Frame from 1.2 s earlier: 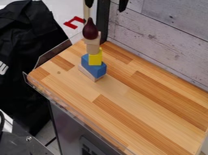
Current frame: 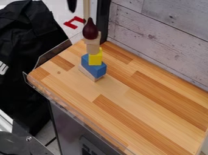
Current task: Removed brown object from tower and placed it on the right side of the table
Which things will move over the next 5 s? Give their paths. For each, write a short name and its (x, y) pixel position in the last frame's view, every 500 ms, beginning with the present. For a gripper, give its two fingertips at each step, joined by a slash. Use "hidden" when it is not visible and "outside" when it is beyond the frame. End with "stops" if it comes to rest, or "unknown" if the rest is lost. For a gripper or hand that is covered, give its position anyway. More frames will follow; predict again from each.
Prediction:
dark brown pear-shaped toy: (90, 30) (90, 30) (90, 30) (90, 30) (90, 30) (90, 30) (90, 30) (107, 6) (134, 23) (161, 60) (174, 85)
black robot gripper: (72, 12)/(105, 15) (68, 19)/(98, 21) (71, 23)/(101, 25) (73, 29)/(102, 30) (74, 34)/(103, 35) (80, 35)/(99, 35) (80, 35)/(99, 35) (94, 10)/(115, 12) (121, 26)/(142, 30) (147, 62)/(169, 69) (161, 87)/(182, 96)

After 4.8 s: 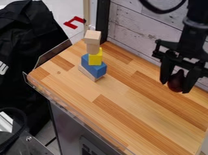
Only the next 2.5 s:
dark brown pear-shaped toy: (177, 82) (170, 90) (163, 97) (157, 104) (156, 108) (154, 111)
black robot gripper: (163, 84)/(185, 93) (157, 92)/(177, 100) (150, 99)/(170, 107) (144, 104)/(164, 112) (142, 99)/(167, 107) (140, 94)/(169, 101)

